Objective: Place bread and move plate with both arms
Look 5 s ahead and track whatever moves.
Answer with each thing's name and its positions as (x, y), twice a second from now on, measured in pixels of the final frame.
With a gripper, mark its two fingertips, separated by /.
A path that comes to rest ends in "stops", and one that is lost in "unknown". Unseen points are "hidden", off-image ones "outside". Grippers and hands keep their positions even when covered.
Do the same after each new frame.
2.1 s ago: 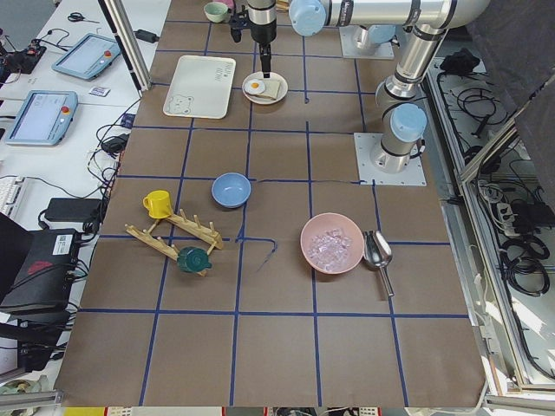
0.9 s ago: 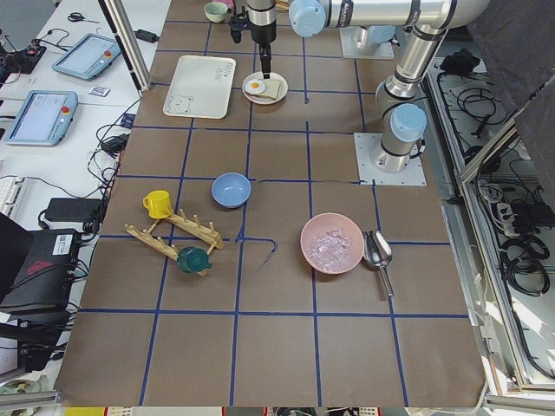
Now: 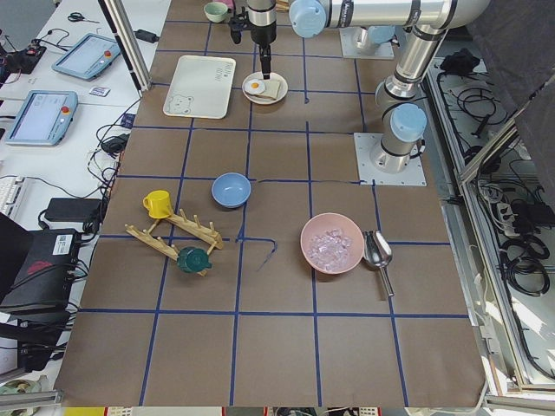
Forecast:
robot's right gripper: outside outside outside outside outside outside outside outside (276, 2)/outside (280, 2)/outside (282, 1)/outside

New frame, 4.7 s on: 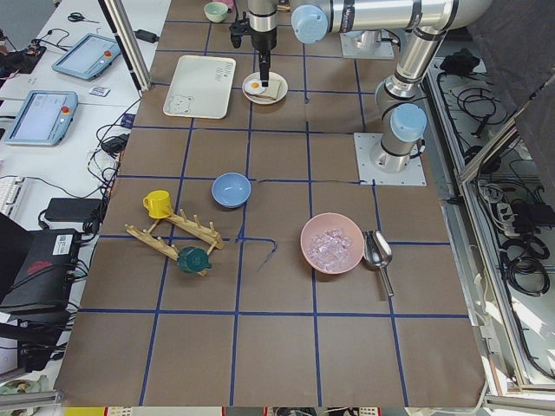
brown-crusted bread slice: (280, 3) hidden hidden hidden hidden hidden (264, 63) (264, 71) (263, 79) (263, 86) (263, 84)
robot's right gripper: (281, 2)/outside (282, 1)/outside outside outside outside (259, 33)/(259, 32) (262, 62)/(263, 61) (264, 75)/(264, 75) (261, 81)/(262, 80) (254, 84)/(257, 77) (244, 59)/(247, 47)

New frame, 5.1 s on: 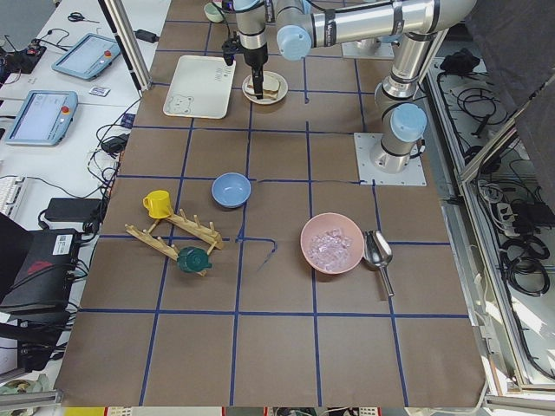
round cream plate: (265, 88) (265, 88) (265, 88) (265, 88) (265, 88) (265, 88) (260, 84) (252, 77) (240, 74) (222, 76) (205, 78)
brown-crusted bread slice: (264, 84) (264, 84) (264, 84) (264, 84) (264, 84) (264, 84) (258, 80) (250, 73) (238, 69) (219, 72) (202, 74)
robot's left gripper: (260, 100)/(260, 82) (249, 107)/(249, 89) (252, 108)/(253, 94) (256, 108)/(257, 98) (260, 108)/(262, 99) (263, 107)/(263, 103) (261, 102)/(261, 100) (253, 94)/(253, 93) (241, 87)/(241, 86) (219, 87)/(219, 86) (205, 94)/(205, 93)
robot's right gripper: (244, 48)/(246, 36) (253, 6)/outside outside outside outside outside outside stops

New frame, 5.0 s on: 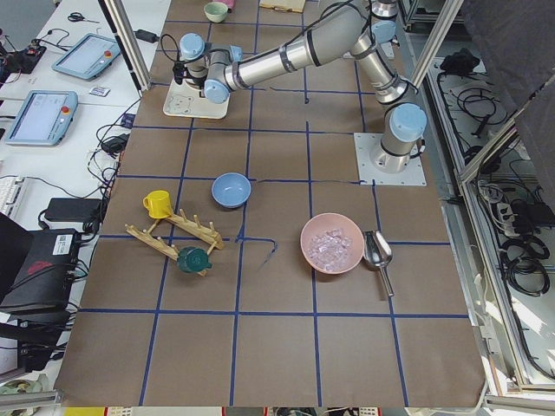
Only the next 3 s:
robot's left gripper: (206, 94)/(206, 93) (201, 97)/(201, 96) (201, 100)/(200, 83) (209, 99)/(208, 80) (237, 79)/(236, 61) (263, 74)/(261, 55) (271, 78)/(268, 61)

